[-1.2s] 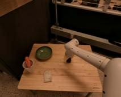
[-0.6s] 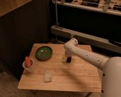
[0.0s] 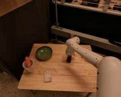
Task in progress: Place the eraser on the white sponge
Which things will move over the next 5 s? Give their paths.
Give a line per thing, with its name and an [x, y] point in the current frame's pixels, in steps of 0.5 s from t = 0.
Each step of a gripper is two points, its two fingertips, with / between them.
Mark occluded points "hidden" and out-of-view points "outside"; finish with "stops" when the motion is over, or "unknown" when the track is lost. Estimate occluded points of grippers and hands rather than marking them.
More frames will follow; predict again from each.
black eraser: [69, 59] [69, 59] [66, 60] [64, 60] [61, 61] [58, 62] [55, 62] [53, 63] [49, 64] [46, 67] [46, 69]
robot's right gripper: [73, 56]/[63, 59] [73, 56]/[64, 59] [70, 58]/[66, 59] [69, 58]/[68, 58] [67, 59]/[67, 60] [66, 59]/[64, 61] [62, 60]/[61, 61] [56, 60]/[55, 61] [49, 63]/[48, 65] [44, 67]/[44, 68] [45, 70]/[44, 72]

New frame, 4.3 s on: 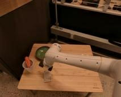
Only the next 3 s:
black eraser: [46, 66] [46, 68] [46, 70] [46, 73] [46, 75] [47, 77] [47, 79]
white sponge: [48, 76] [48, 76] [48, 76] [48, 76] [48, 76] [48, 76] [47, 79]
robot's right gripper: [46, 66]/[46, 67] [44, 68]/[44, 70] [45, 72]/[44, 73] [46, 73]/[46, 75] [47, 72]/[46, 79] [47, 72]/[46, 81] [46, 68]/[45, 82]

